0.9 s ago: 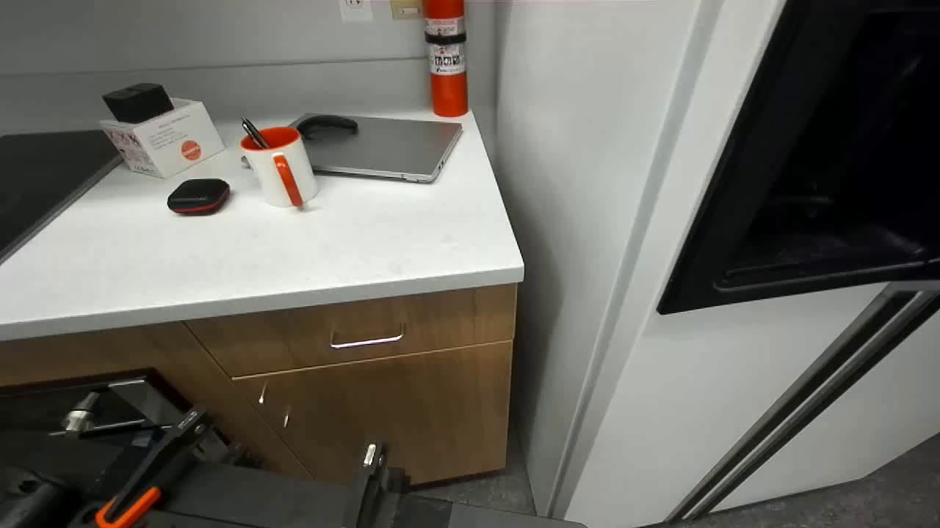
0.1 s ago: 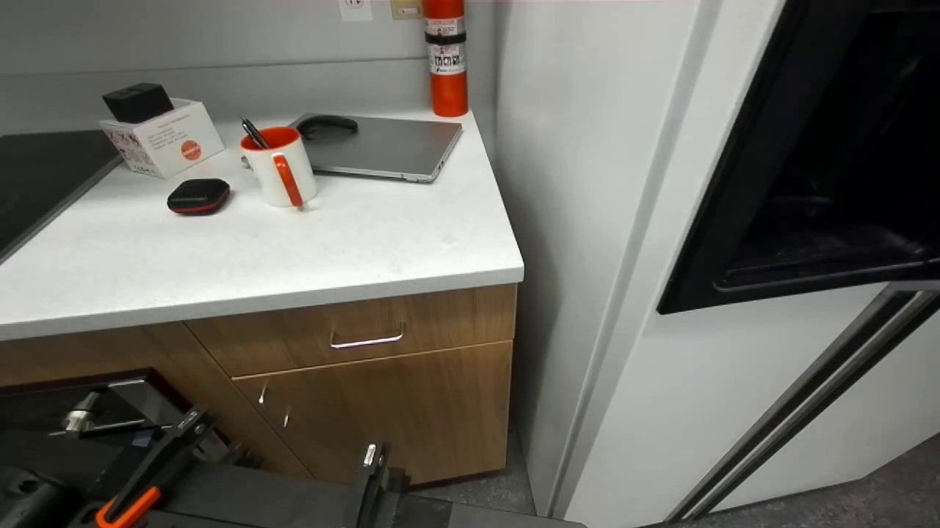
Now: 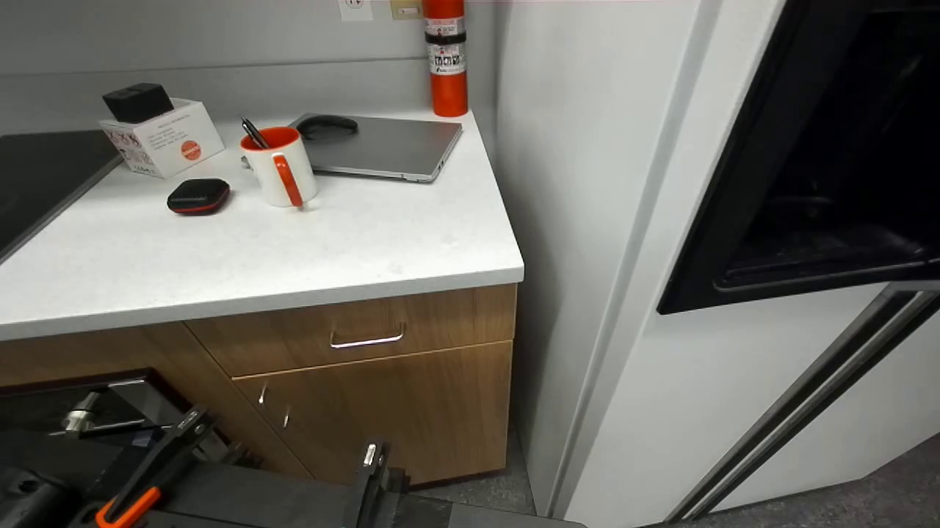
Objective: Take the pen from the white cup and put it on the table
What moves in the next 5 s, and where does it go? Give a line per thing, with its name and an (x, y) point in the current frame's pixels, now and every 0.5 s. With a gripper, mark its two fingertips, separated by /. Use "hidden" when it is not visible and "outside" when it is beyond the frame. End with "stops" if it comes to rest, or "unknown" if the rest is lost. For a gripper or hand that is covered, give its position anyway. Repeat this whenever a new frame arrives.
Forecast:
black pen: (269, 155) (269, 155) (269, 155) (269, 155) (269, 155) (269, 155) (269, 155) (269, 155) (267, 154) (257, 140) (240, 99)
robot gripper: outside outside (143, 16)/(235, 31) (177, 70)/(262, 81) (185, 79)/(266, 92) (191, 95)/(269, 105) (206, 116)/(278, 122) (217, 126)/(273, 130) (241, 128)/(263, 130) (249, 113)/(259, 113) (230, 61)/(240, 61)

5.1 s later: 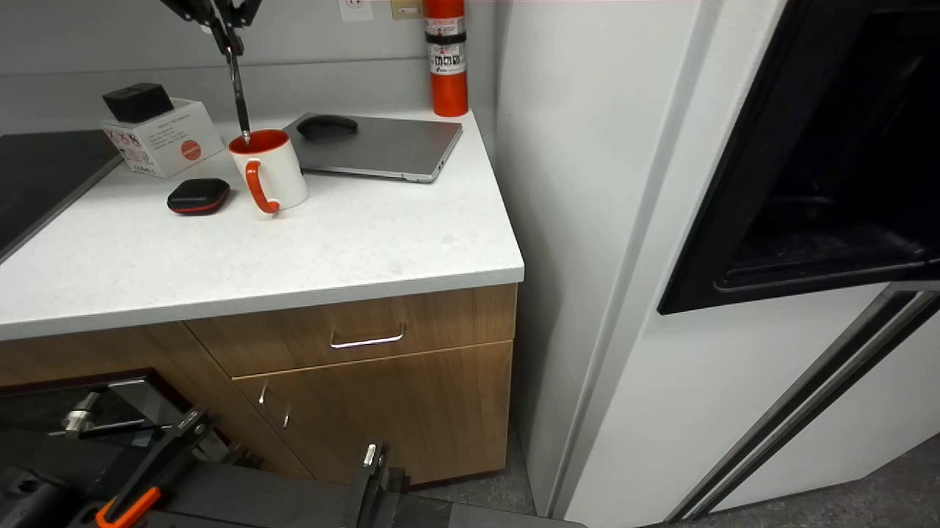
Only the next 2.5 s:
black pen: (238, 94) (255, 135) (283, 195) (313, 220) (332, 235) (332, 235)
robot gripper: (228, 54)/(238, 54) (250, 93)/(262, 92) (278, 153)/(296, 154) (299, 173)/(326, 177) (305, 179)/(348, 188) (295, 170)/(355, 183)

